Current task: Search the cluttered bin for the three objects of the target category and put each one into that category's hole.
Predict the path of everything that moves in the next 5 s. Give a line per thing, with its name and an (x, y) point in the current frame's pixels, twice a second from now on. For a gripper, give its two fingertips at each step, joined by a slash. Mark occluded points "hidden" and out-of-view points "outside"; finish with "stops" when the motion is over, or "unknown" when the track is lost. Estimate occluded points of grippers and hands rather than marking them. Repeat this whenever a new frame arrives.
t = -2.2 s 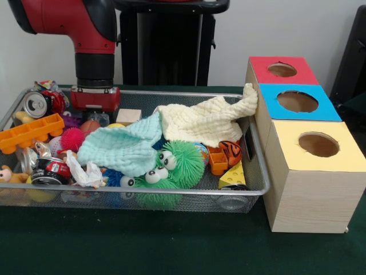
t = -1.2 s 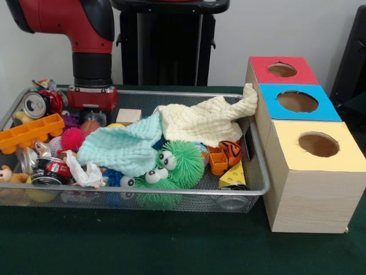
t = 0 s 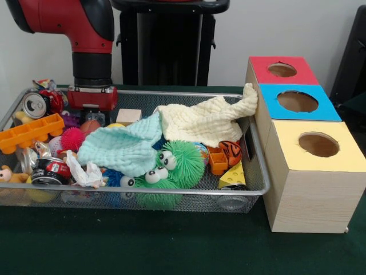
crushed clear plastic bottle: (94, 119) (94, 116) (97, 111) (96, 105) (92, 101) (84, 97) (80, 100) (84, 101) (94, 107) (105, 117) (105, 117)
gripper: (101, 139)/(86, 139) (99, 134)/(84, 134) (98, 127)/(83, 126) (97, 121)/(82, 120) (89, 113)/(77, 112) (81, 101)/(74, 100) (83, 94)/(83, 94) (93, 94)/(75, 93) (101, 91)/(83, 90) (102, 87)/(102, 87) (104, 86)/(104, 86)

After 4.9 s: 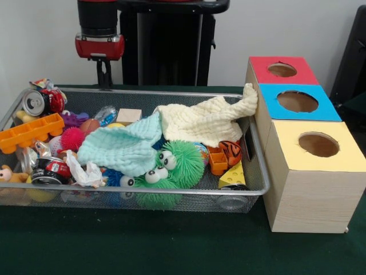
gripper: (103, 86)/(103, 86) (112, 88)/(102, 87) (114, 87)/(98, 87) (114, 87)/(98, 87) (122, 87)/(106, 87) (133, 91)/(118, 92) (127, 92)/(111, 93) (115, 92)/(99, 92) (118, 93)/(102, 93) (124, 94)/(108, 94) (114, 91)/(98, 91)

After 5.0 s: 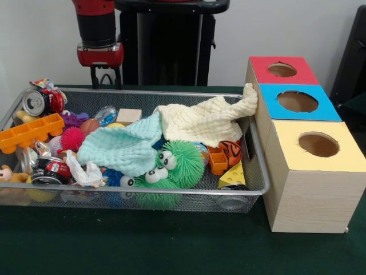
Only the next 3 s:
gripper: (114, 91)/(98, 91) (110, 90)/(94, 89) (112, 90)/(95, 90) (111, 87)/(94, 87) (109, 83)/(91, 82) (106, 82)/(87, 81) (101, 82)/(83, 81)

